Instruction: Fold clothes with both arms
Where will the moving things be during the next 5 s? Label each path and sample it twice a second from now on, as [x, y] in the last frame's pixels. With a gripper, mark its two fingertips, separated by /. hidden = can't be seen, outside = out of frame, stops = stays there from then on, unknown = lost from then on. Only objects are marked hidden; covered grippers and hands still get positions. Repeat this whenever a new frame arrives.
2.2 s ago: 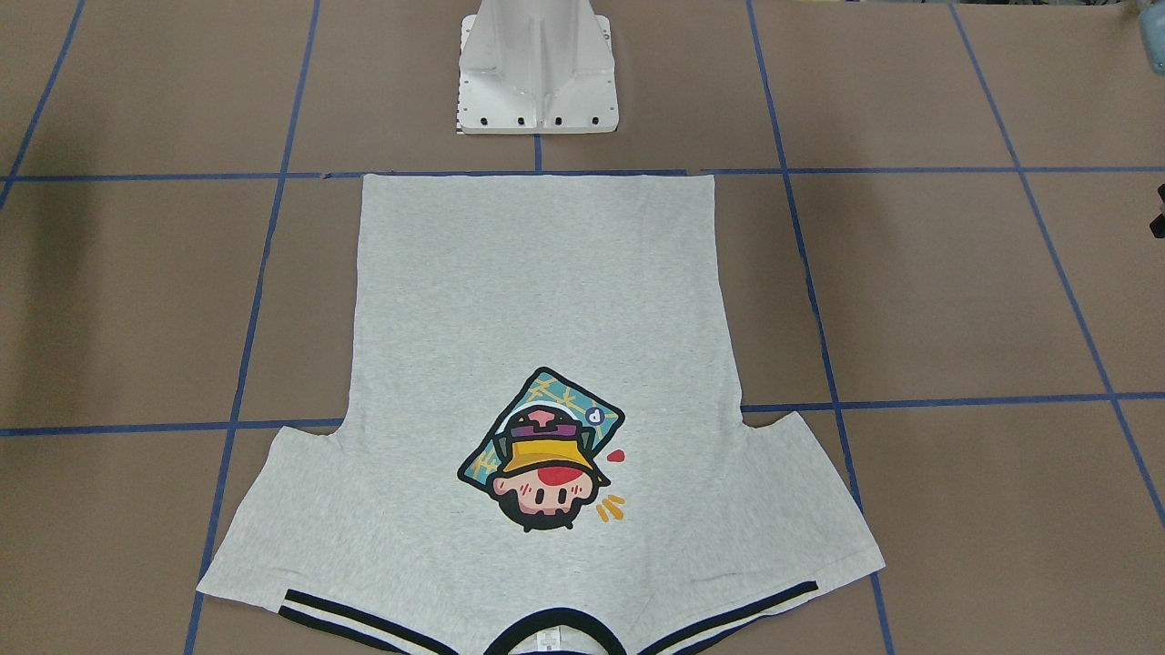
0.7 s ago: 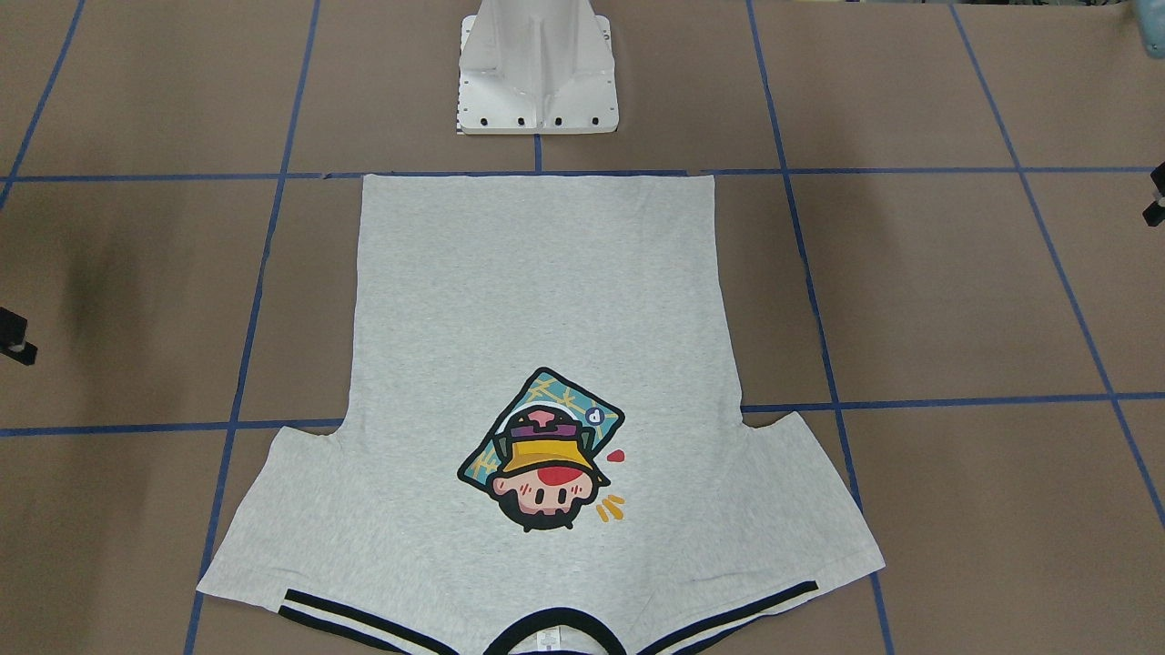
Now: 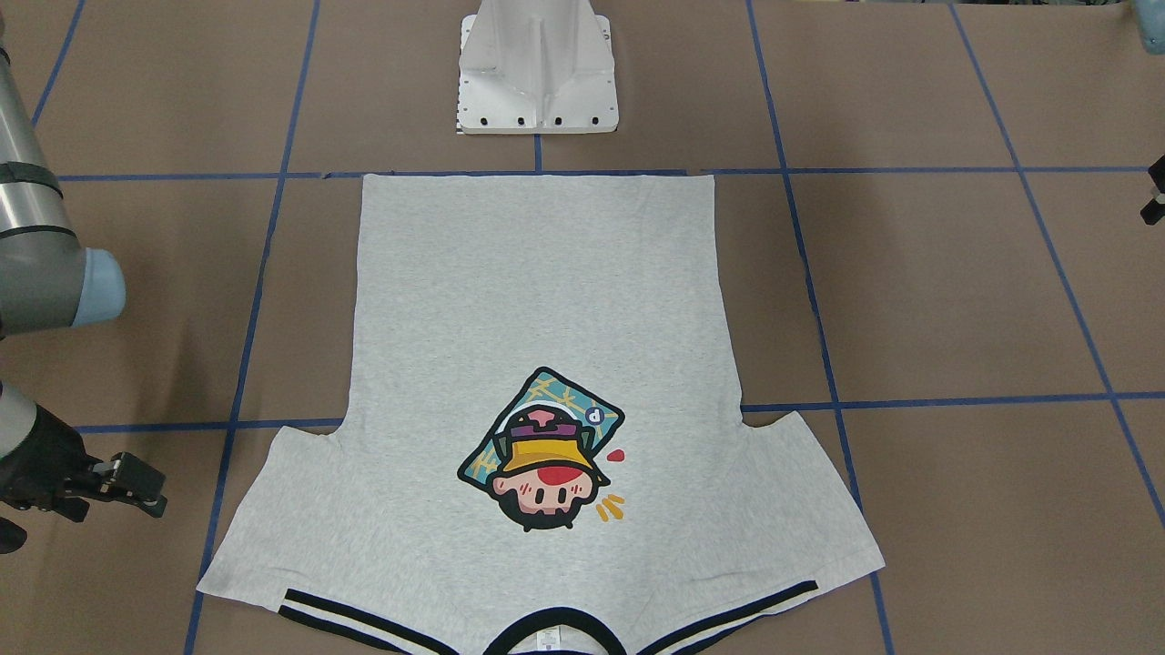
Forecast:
robot's right gripper: [161, 509]/[88, 515] [206, 551]/[138, 558] [218, 596]/[149, 601] [231, 609]/[170, 610] [224, 611]/[189, 611] [223, 607]/[192, 608] [220, 599]/[184, 599] [223, 592]/[194, 592] [215, 591]/[215, 591] [280, 551]/[280, 551] [401, 544]/[401, 544]

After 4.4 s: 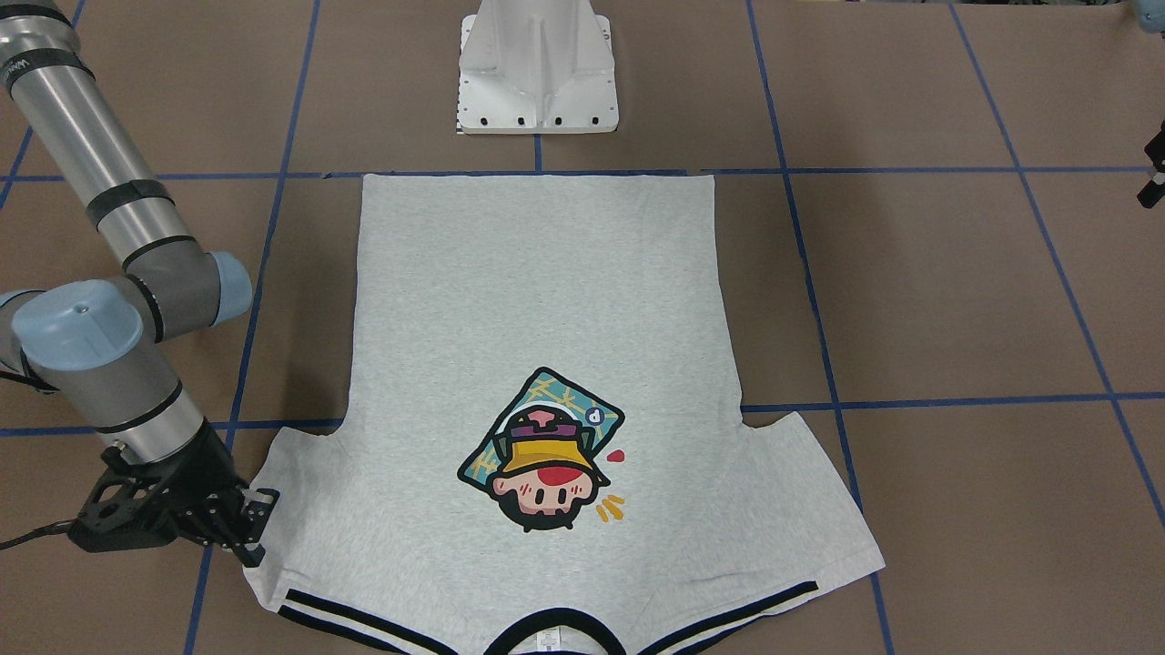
robot's left gripper: outside/[1145, 206] outside/[1144, 204] outside/[1143, 202] outside/[1141, 200] outside/[1105, 220] [1084, 320]/[1017, 309] [998, 399]/[935, 395] [950, 476]/[897, 484] [916, 529]/[868, 544] [897, 547]/[856, 558] [887, 547]/[853, 557]
robot's right gripper: [258, 562]/[258, 562] [382, 538]/[382, 538] [446, 568]/[446, 568] [444, 579]/[444, 579] [496, 558]/[448, 555] [479, 456]/[404, 456] [434, 375]/[363, 381] [397, 326]/[326, 335] [385, 320]/[314, 330] stops

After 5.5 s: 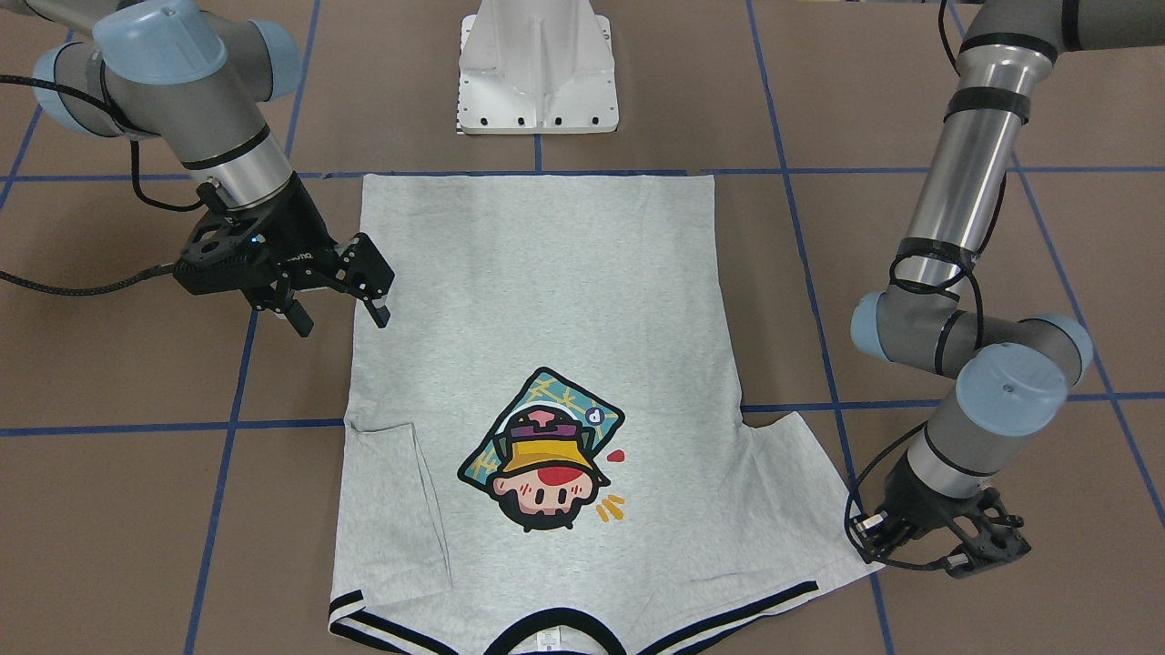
robot's left gripper: [879, 553]/[860, 559] [858, 561]/[856, 562] [778, 554]/[776, 555] [720, 556]/[718, 556] [709, 576]/[707, 577] [711, 573]/[686, 581] [706, 476]/[667, 480] [736, 335]/[698, 328] [760, 306]/[723, 298] stops
robot's right gripper: [384, 324]/[313, 333] [382, 326]/[312, 335] [382, 328]/[311, 336] [379, 336]/[308, 342] [376, 337]/[306, 344] [375, 336]/[305, 342] [380, 307]/[318, 302] [405, 225]/[353, 213] [410, 177]/[364, 160] [406, 180]/[363, 158] [399, 184]/[359, 162]

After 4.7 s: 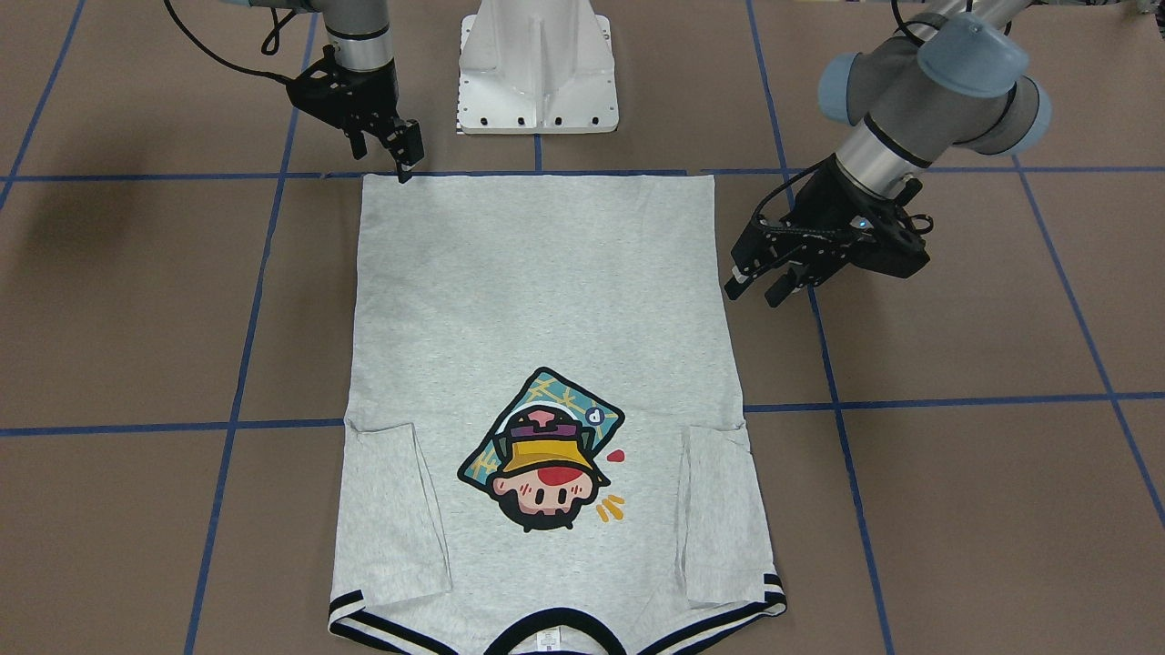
robot's left gripper: [767, 305]/[729, 298] [765, 306]/[727, 299] [765, 308]/[727, 301] [765, 308]/[727, 302] [763, 311]/[725, 304] [761, 311]/[722, 305] [730, 290]/[695, 285] [696, 229]/[664, 229] [707, 188]/[676, 194] [713, 182]/[686, 190] [718, 181]/[692, 189]
robot's right gripper: [404, 182]/[362, 160] [395, 185]/[356, 164] [396, 184]/[361, 164] [396, 185]/[361, 165] [393, 188]/[359, 169] [380, 186]/[368, 179] [378, 173]/[377, 172] stops

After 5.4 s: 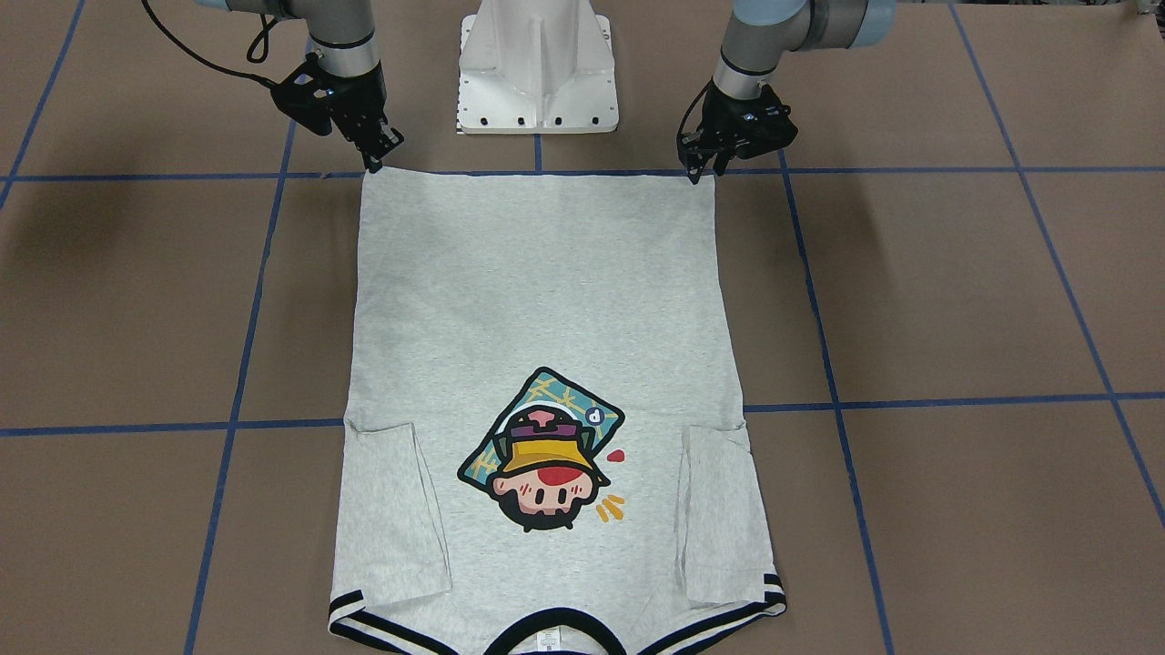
grey printed T-shirt: [550, 418] [550, 418] [550, 418] [548, 406] [543, 383] [541, 369] [542, 381] [546, 419] [550, 455] stops
robot's left gripper: [715, 176]/[690, 184] [714, 176]/[693, 183] [707, 178]/[699, 181] [696, 170]/[695, 170] [678, 121]/[677, 121] [666, 93]/[666, 94] [683, 175]/[682, 175] [740, 320]/[740, 320] [768, 420]/[768, 421] [777, 469]/[776, 470] [777, 494]/[776, 495]
robot's right gripper: [375, 171]/[374, 171] [375, 171]/[374, 171] [375, 171]/[374, 171] [373, 170]/[372, 169] [368, 142]/[367, 141] [361, 126]/[360, 126] [359, 198]/[358, 198] [335, 319]/[333, 318] [322, 438]/[320, 437] [333, 510]/[331, 509] [328, 539]/[326, 538]

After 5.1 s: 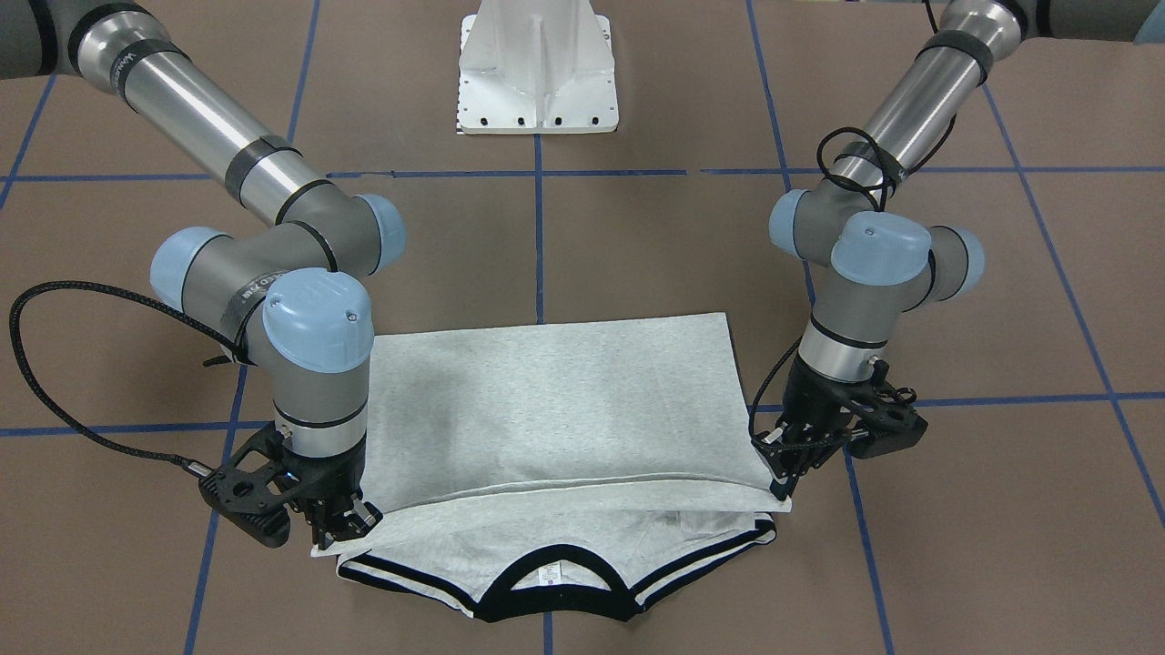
grey printed T-shirt: [553, 462] [553, 463] [553, 464] [553, 464] [553, 464] [553, 464] [553, 464] [553, 464] [553, 460] [514, 377] [479, 302]
robot's left gripper: [779, 496]/[778, 496] [785, 501]/[785, 501] [805, 505]/[787, 509] [833, 516]/[808, 522] [829, 516]/[802, 521] [824, 514]/[797, 519] [826, 512]/[799, 517] [827, 512]/[800, 517] [826, 511]/[798, 516] [793, 475]/[765, 477] [763, 405]/[735, 407]
robot's right gripper: [327, 541]/[325, 540] [327, 543]/[325, 542] [334, 553]/[316, 540] [329, 530]/[305, 514] [353, 410]/[325, 392] [371, 363]/[343, 343] [366, 361]/[340, 341] [366, 360]/[345, 342] [364, 343]/[362, 341] [378, 241]/[375, 239] [383, 118]/[381, 116]

